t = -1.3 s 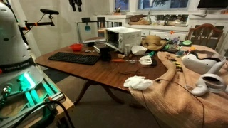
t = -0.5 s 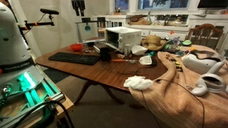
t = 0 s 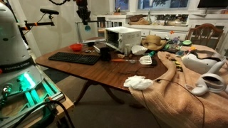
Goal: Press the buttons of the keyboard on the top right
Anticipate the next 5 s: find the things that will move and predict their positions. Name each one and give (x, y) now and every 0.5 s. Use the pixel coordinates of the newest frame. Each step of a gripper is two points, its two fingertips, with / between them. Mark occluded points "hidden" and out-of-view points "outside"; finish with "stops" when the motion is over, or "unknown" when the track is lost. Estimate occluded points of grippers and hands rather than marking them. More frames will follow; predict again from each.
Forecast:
gripper: (86, 25)/(85, 25) (91, 34)/(91, 34) (93, 39)/(93, 39) (93, 42)/(93, 42) (93, 49)/(93, 49) (93, 53)/(93, 53) (92, 54)/(92, 54) (92, 54)/(92, 54) (94, 52)/(94, 52) (95, 54)/(95, 54) (95, 55)/(95, 55)

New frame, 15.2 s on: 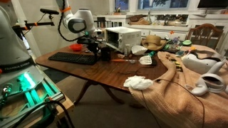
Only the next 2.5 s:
gripper: (96, 56)/(96, 56) (96, 56)/(96, 56) (96, 55)/(96, 55) (94, 51)/(94, 51) (92, 46)/(88, 45) (87, 39)/(80, 37)

